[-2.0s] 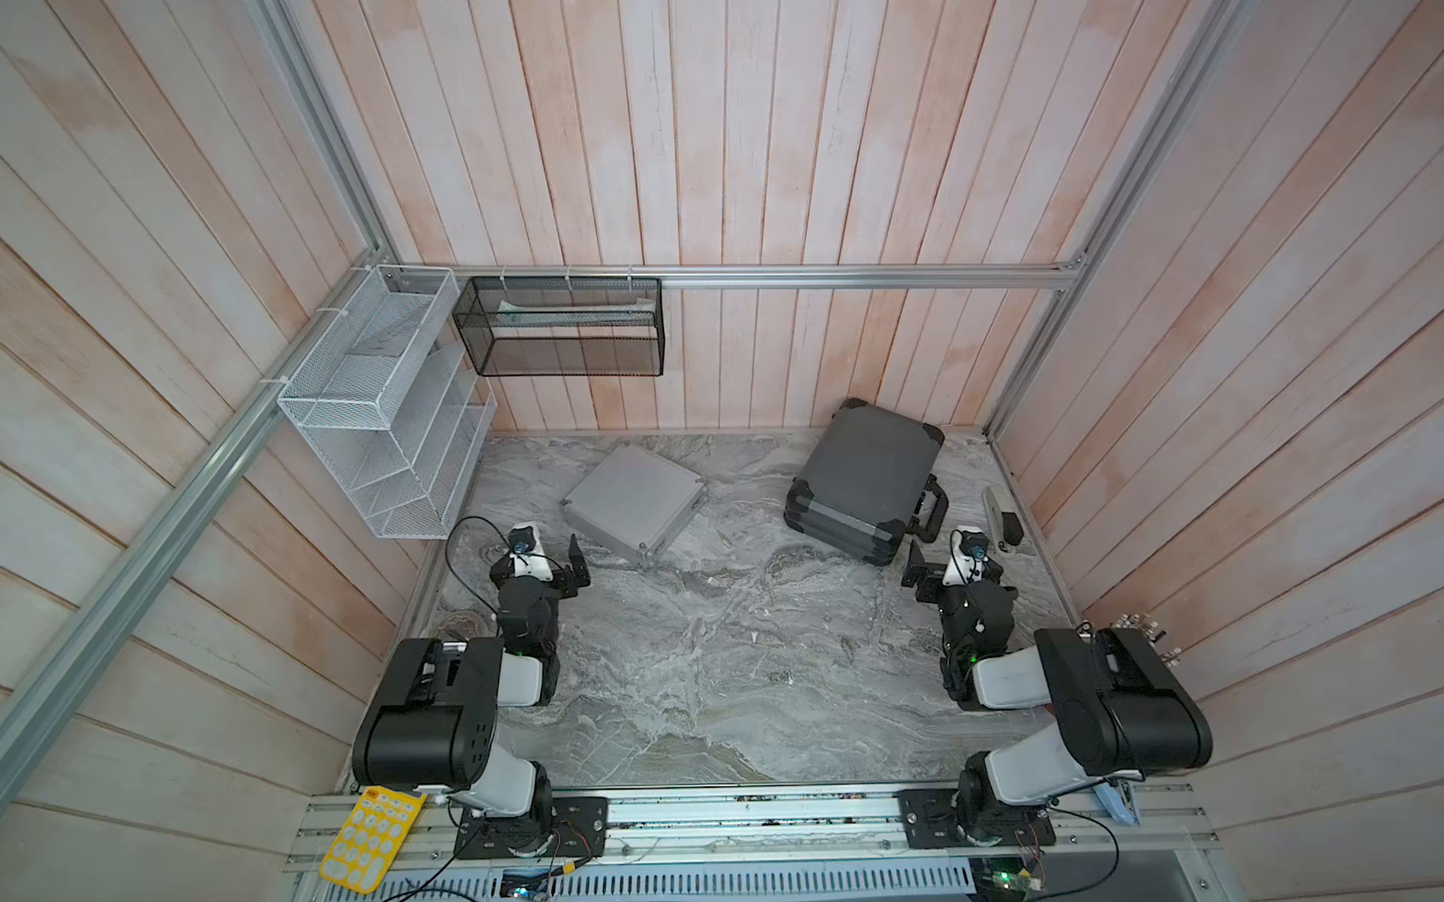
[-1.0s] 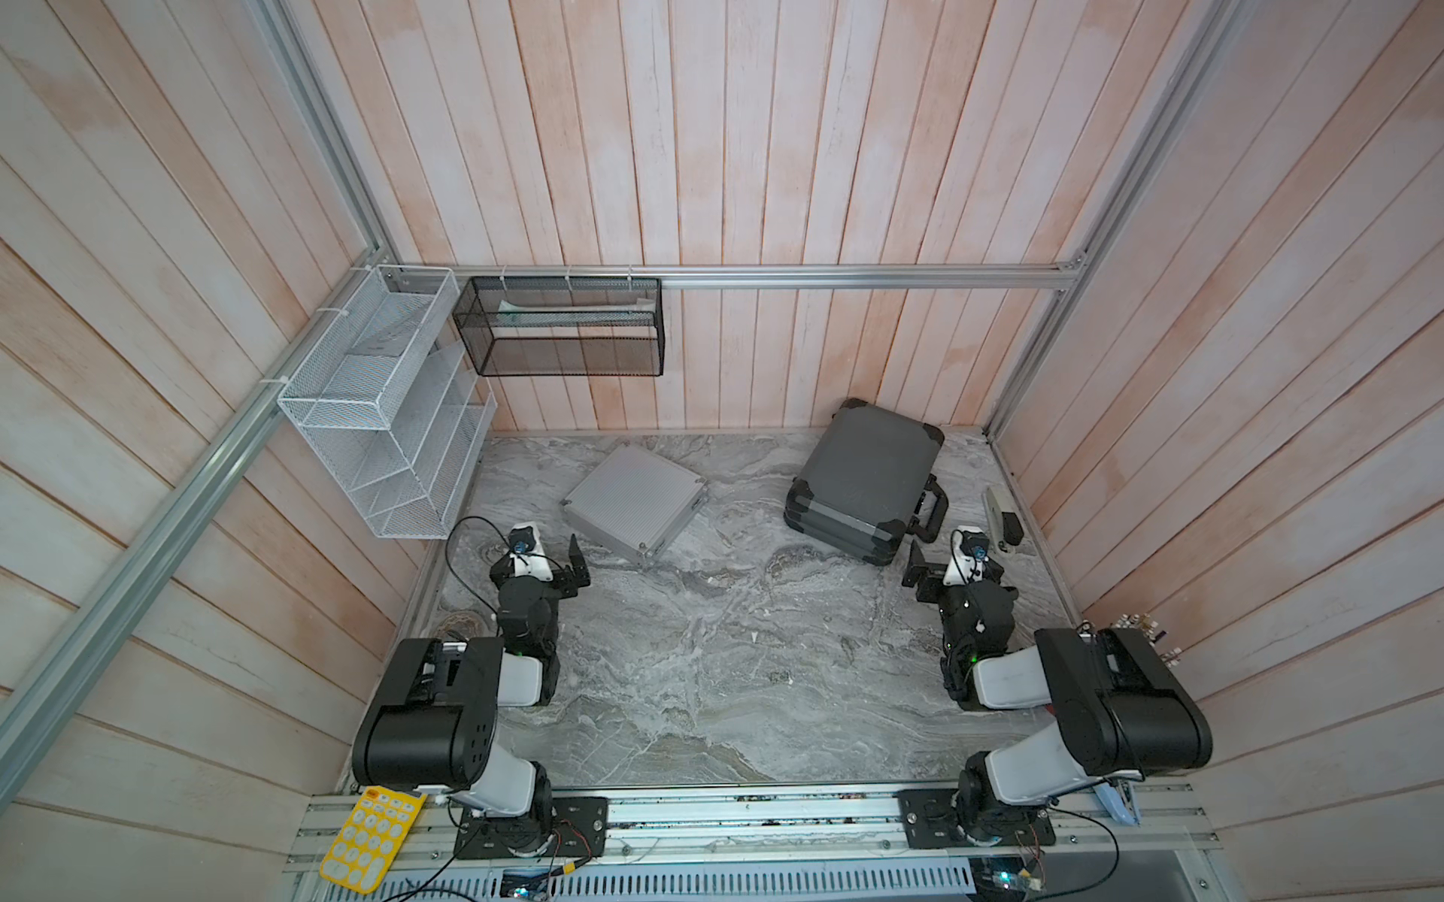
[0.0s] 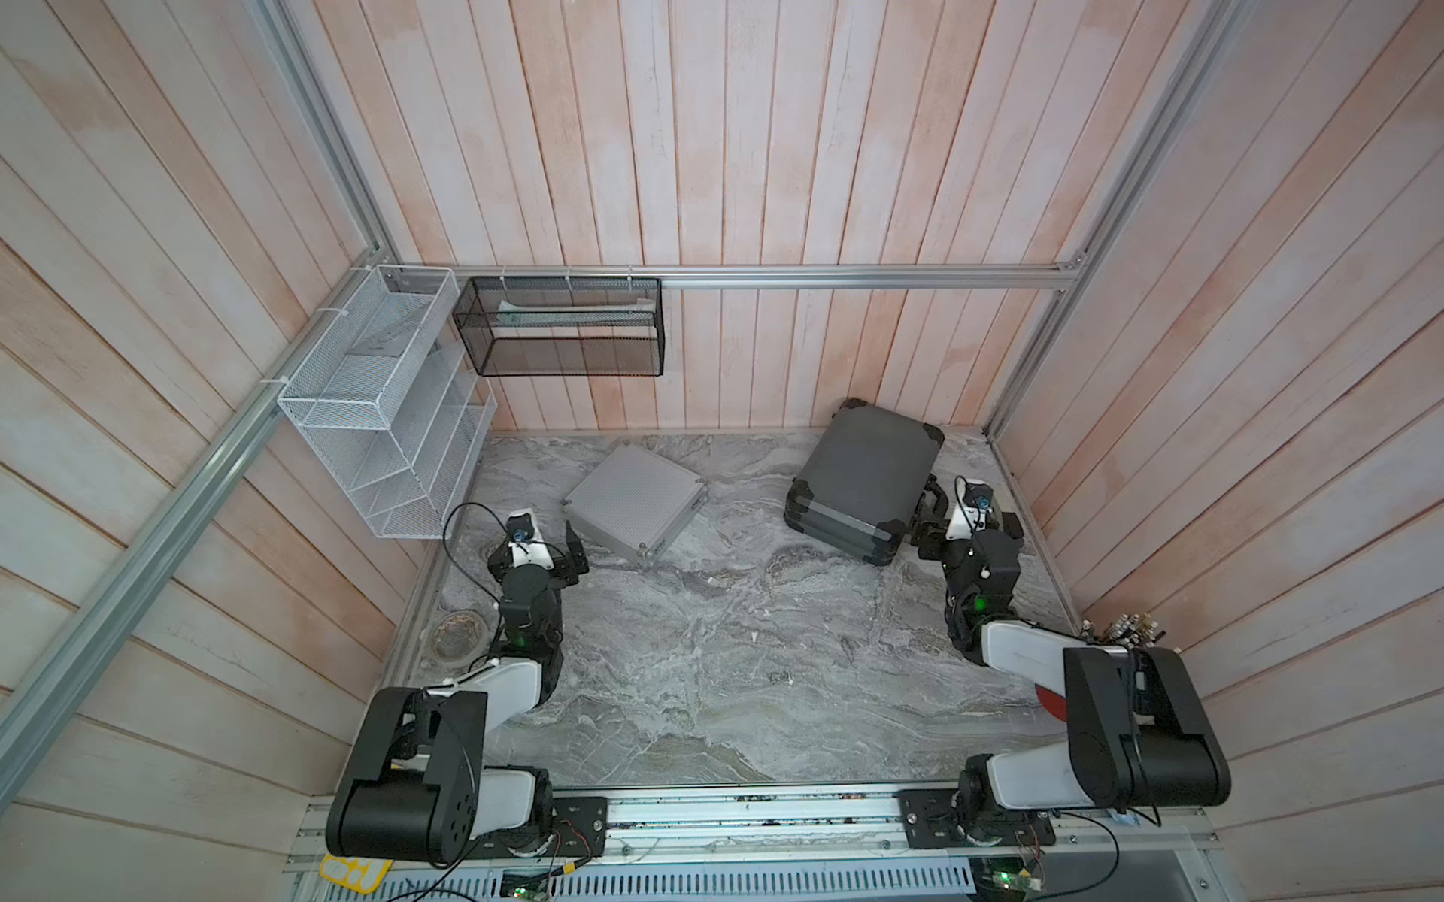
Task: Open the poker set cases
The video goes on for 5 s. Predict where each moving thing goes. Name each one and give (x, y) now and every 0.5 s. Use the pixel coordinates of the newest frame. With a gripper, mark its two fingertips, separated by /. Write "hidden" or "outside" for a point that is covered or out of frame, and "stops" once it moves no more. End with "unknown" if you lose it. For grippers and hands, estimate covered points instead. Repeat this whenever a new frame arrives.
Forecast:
robot's left gripper: (511, 536)/(566, 525) (576, 491)/(632, 486) (698, 505)/(748, 512) (765, 506)/(812, 513) (775, 515)/(817, 516) (772, 509)/(809, 505) (766, 507)/(801, 501) (759, 520)/(794, 515) (771, 518)/(805, 513) (749, 511)/(782, 504) (739, 506)/(775, 498)
robot's right gripper: (923, 503)/(966, 506) (913, 465)/(952, 467) (938, 439)/(970, 444) (925, 422)/(950, 423) (916, 434)/(936, 431) (915, 436)/(934, 429) (862, 455)/(873, 447) (914, 477)/(935, 484) (885, 515)/(904, 528) (820, 518)/(836, 530) (925, 445)/(949, 458)

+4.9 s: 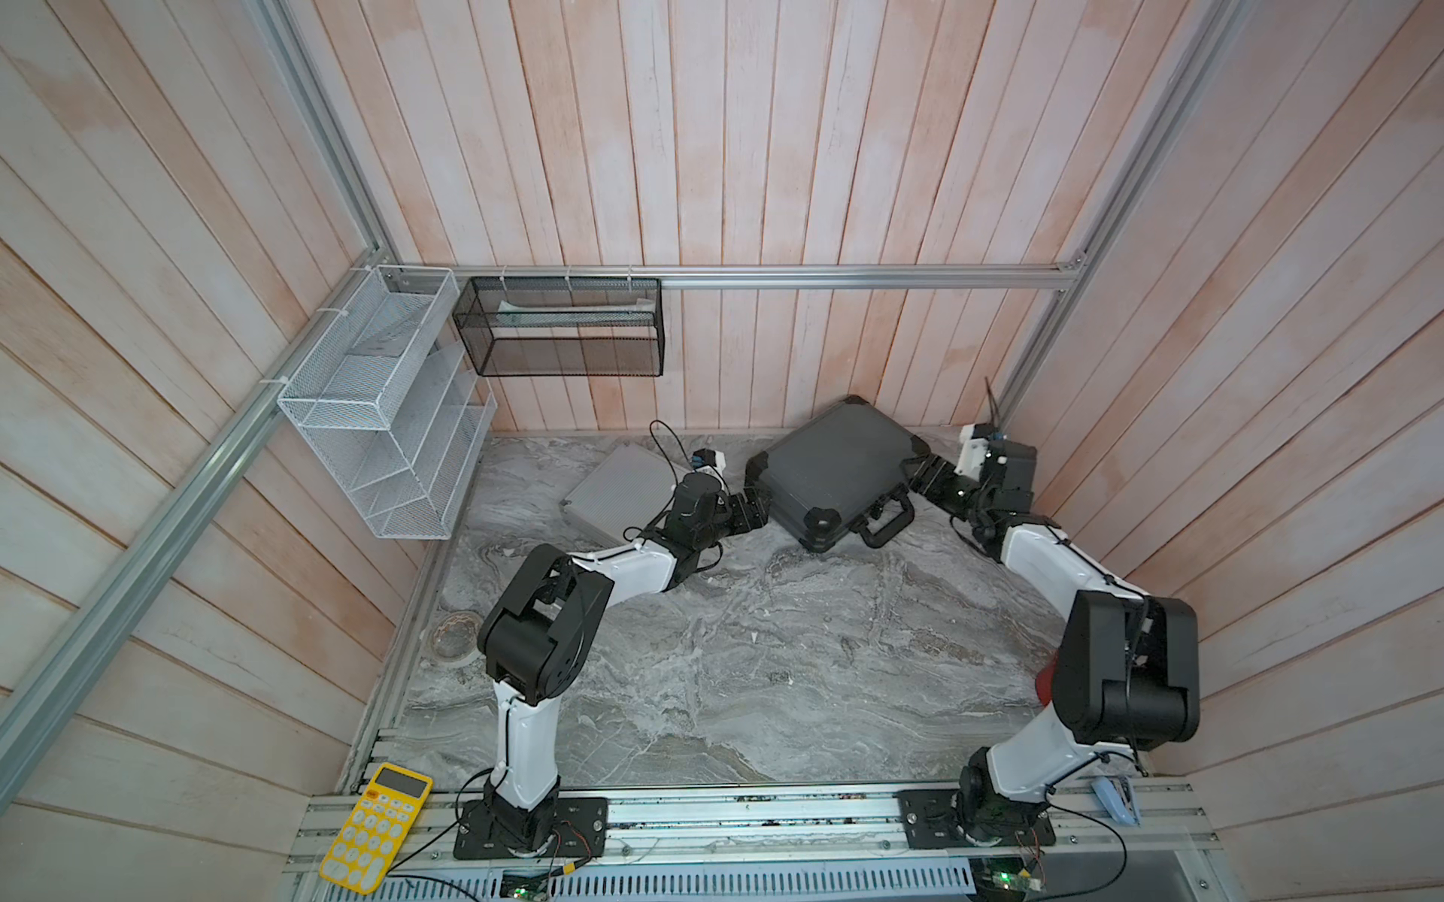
dark grey poker case with handle: (837, 471) (837, 471) (837, 471) (836, 468) (830, 466) (820, 484) (817, 493) (834, 502) (843, 504) stops
robot's left gripper: (736, 503)/(771, 495) (763, 500)/(803, 494) (761, 500)/(800, 491) (752, 479)/(789, 467) (744, 455)/(780, 444) (736, 466)/(772, 458) (734, 493)/(773, 488) (750, 501)/(789, 498) (758, 512)/(797, 511) (733, 484)/(775, 494) (734, 519)/(775, 538)
robot's right gripper: (901, 464)/(923, 478) (929, 438)/(948, 446) (913, 433)/(927, 435) (899, 441)/(912, 439) (896, 454)/(909, 451) (891, 494)/(904, 491) (890, 510)/(905, 510) (903, 513)/(923, 518) (921, 507)/(946, 515) (906, 511)/(933, 517) (873, 573)/(900, 583)

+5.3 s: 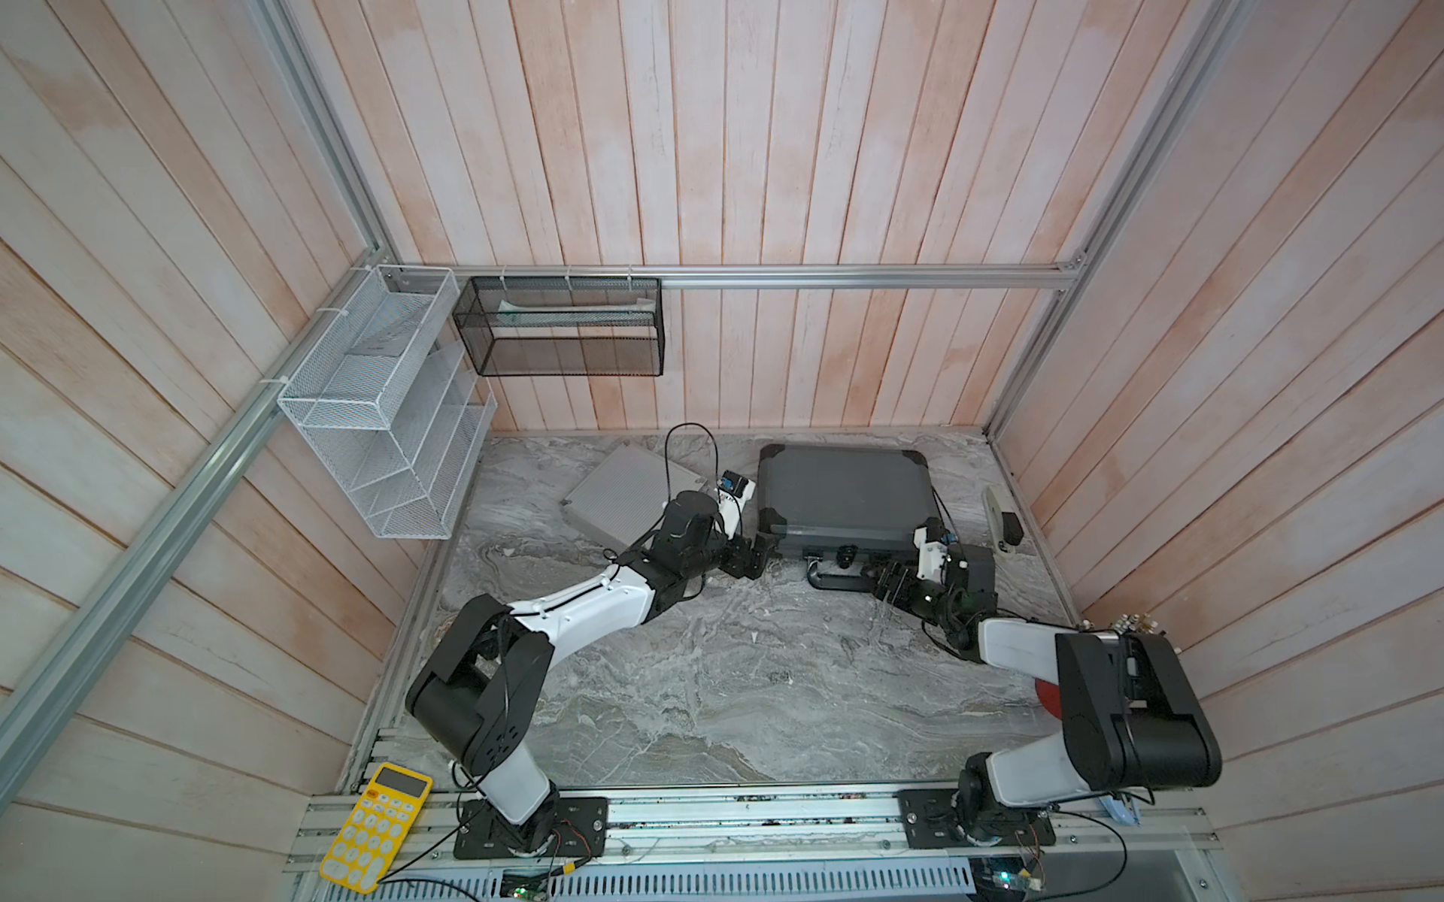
robot's left gripper: (737, 522)/(777, 541) (732, 534)/(772, 554) (741, 547)/(779, 572) (782, 558)/(809, 601) (812, 548)/(828, 594) (827, 560)/(834, 599) (834, 559)/(837, 576) (838, 556)/(840, 569) (841, 554)/(843, 566) (859, 557)/(862, 567) (867, 559)/(869, 568)
robot's right gripper: (864, 571)/(890, 583) (861, 567)/(881, 579) (874, 573)/(882, 579) (878, 572)/(884, 577) (878, 572)/(884, 577) (879, 570)/(885, 576) (881, 567)/(886, 572) (897, 543)/(910, 558) (916, 570)/(930, 587) (898, 581)/(909, 599) (892, 573)/(901, 590)

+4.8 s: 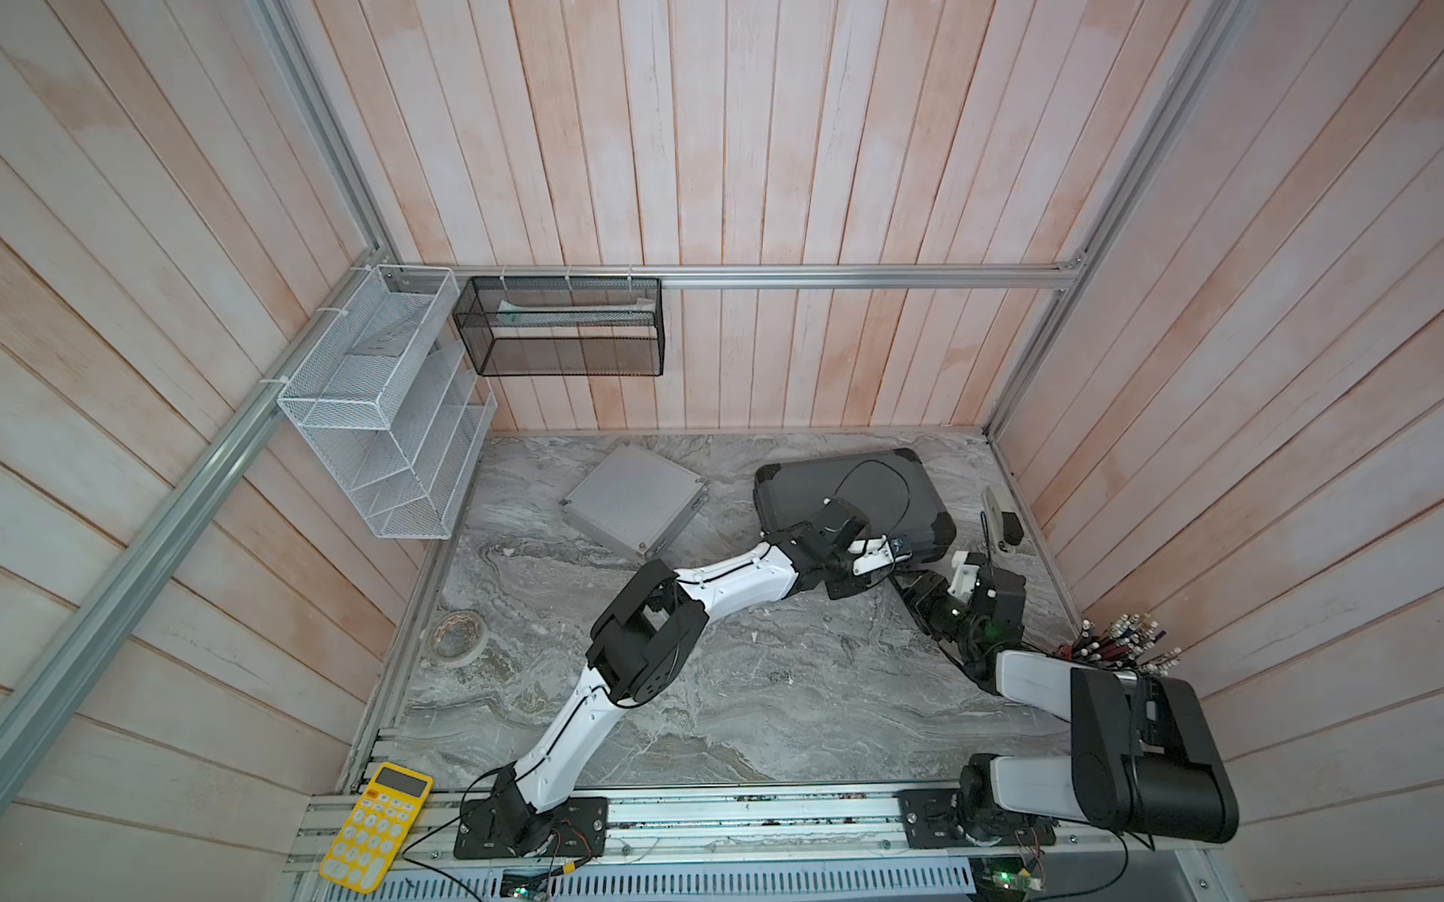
robot's left gripper: (866, 561)/(869, 571) (870, 551)/(873, 560) (876, 541)/(880, 550) stops
robot's right gripper: (892, 575)/(902, 592) (888, 573)/(897, 590) (889, 558)/(896, 575) (884, 552)/(890, 568) (883, 547)/(887, 560) stops

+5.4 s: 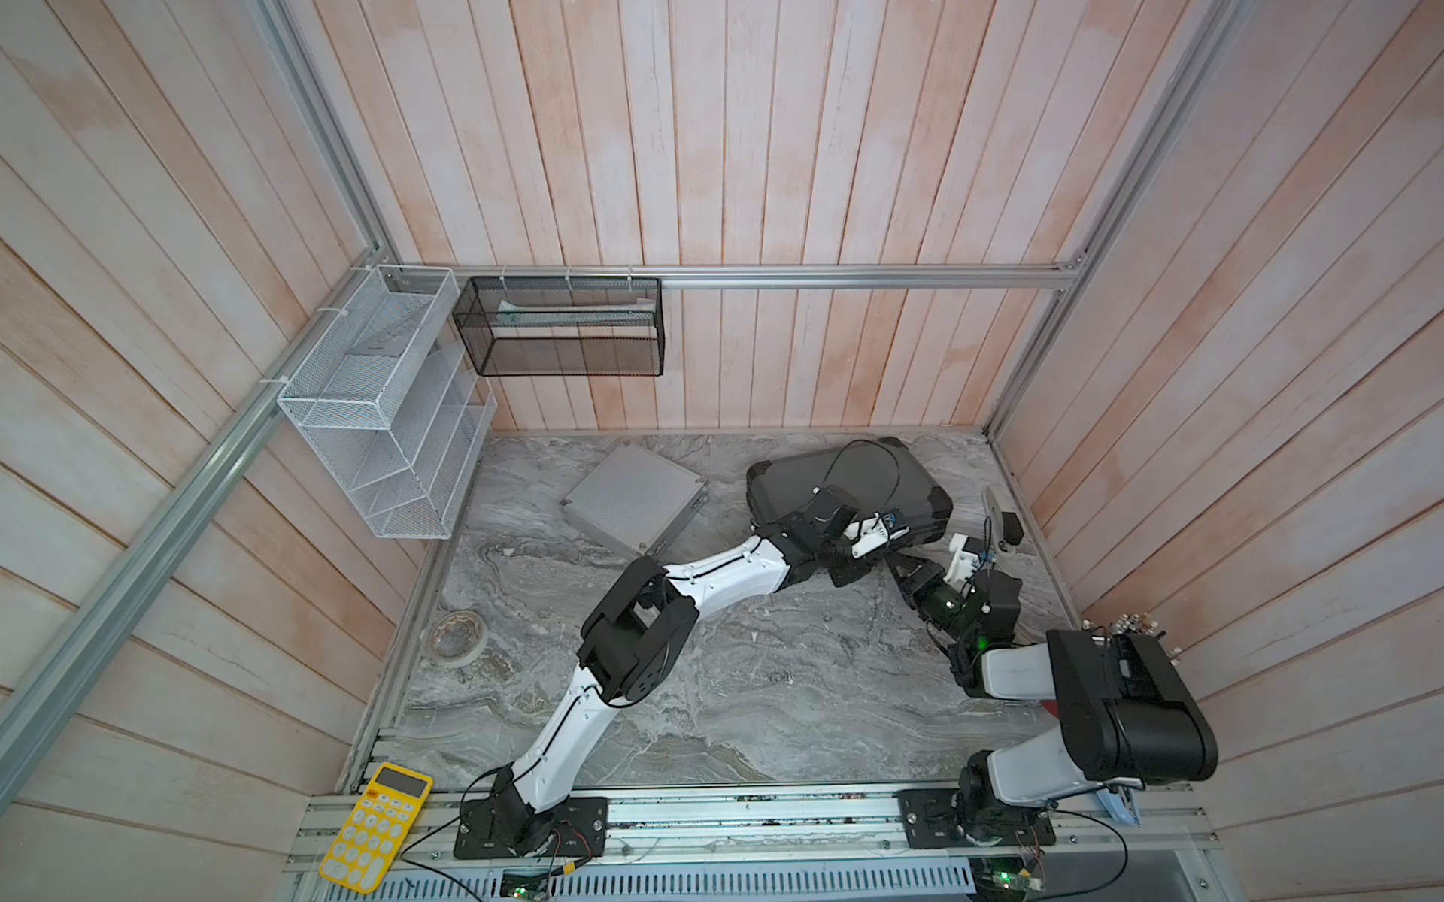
robot's left gripper: (868, 545)/(873, 553) (854, 559)/(858, 568) (847, 563)/(851, 573) (845, 571)/(849, 581) (845, 572)/(849, 582) (844, 580)/(850, 595) (835, 595)/(843, 616) (830, 591)/(844, 624) (811, 551)/(841, 587) (715, 483)/(756, 488) (728, 507)/(767, 504)
robot's right gripper: (888, 555)/(891, 561) (915, 567)/(922, 579) (916, 573)/(924, 586) (922, 576)/(931, 589) (925, 580)/(934, 593) (925, 582)/(934, 595) (923, 588)/(932, 601) (922, 589)/(932, 603) (937, 533)/(952, 546) (928, 493)/(944, 504) (910, 505)/(928, 515)

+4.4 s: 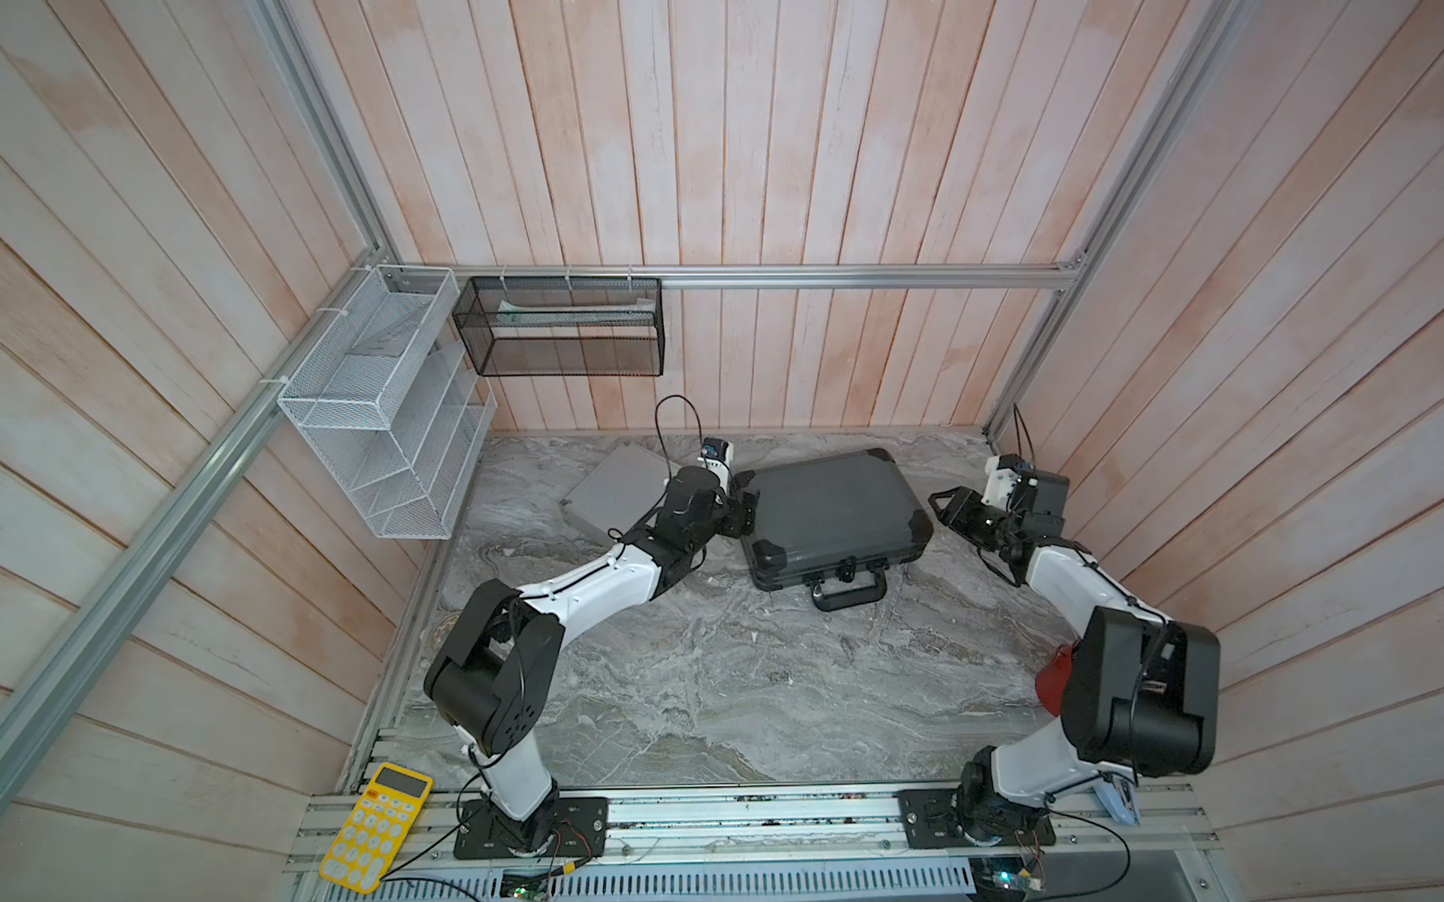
robot's left gripper: (718, 486)/(760, 495) (728, 503)/(768, 501) (726, 529)/(763, 524) (740, 520)/(776, 516) (753, 486)/(788, 484) (752, 502)/(786, 502) (769, 488)/(805, 495) (798, 508)/(830, 517) stops
robot's right gripper: (932, 498)/(948, 510) (912, 502)/(929, 512) (908, 509)/(925, 517) (912, 515)/(927, 523) (921, 523)/(936, 533) (921, 495)/(944, 508) (896, 519)/(921, 526) (856, 555)/(880, 557) (838, 559)/(862, 559) (832, 562)/(856, 562) (828, 565)/(850, 565)

